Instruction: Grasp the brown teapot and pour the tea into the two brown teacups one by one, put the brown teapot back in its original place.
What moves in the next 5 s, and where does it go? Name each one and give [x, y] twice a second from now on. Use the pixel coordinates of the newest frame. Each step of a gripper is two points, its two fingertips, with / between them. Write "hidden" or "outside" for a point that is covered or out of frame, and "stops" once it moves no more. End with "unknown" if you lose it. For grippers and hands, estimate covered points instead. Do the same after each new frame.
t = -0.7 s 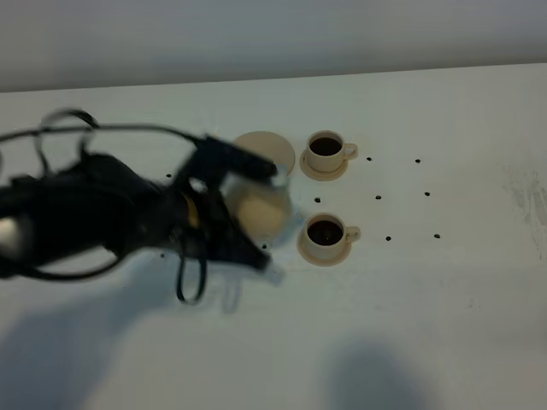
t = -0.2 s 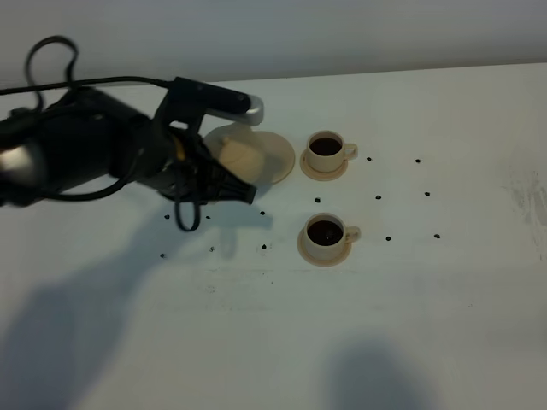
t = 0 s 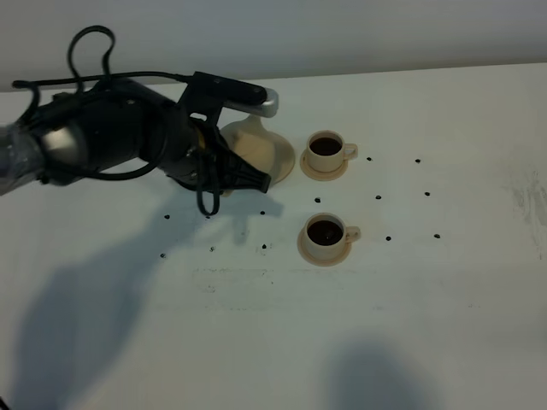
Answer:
brown teapot: [245, 153] [249, 152] [254, 151] stops
black robot gripper: [230, 174]/[220, 172] [235, 173]/[226, 170] [242, 172]/[232, 169] [251, 174]/[227, 169] [251, 164]/[211, 157] [222, 138]/[171, 129] [104, 113]/[50, 108] outside outside outside outside

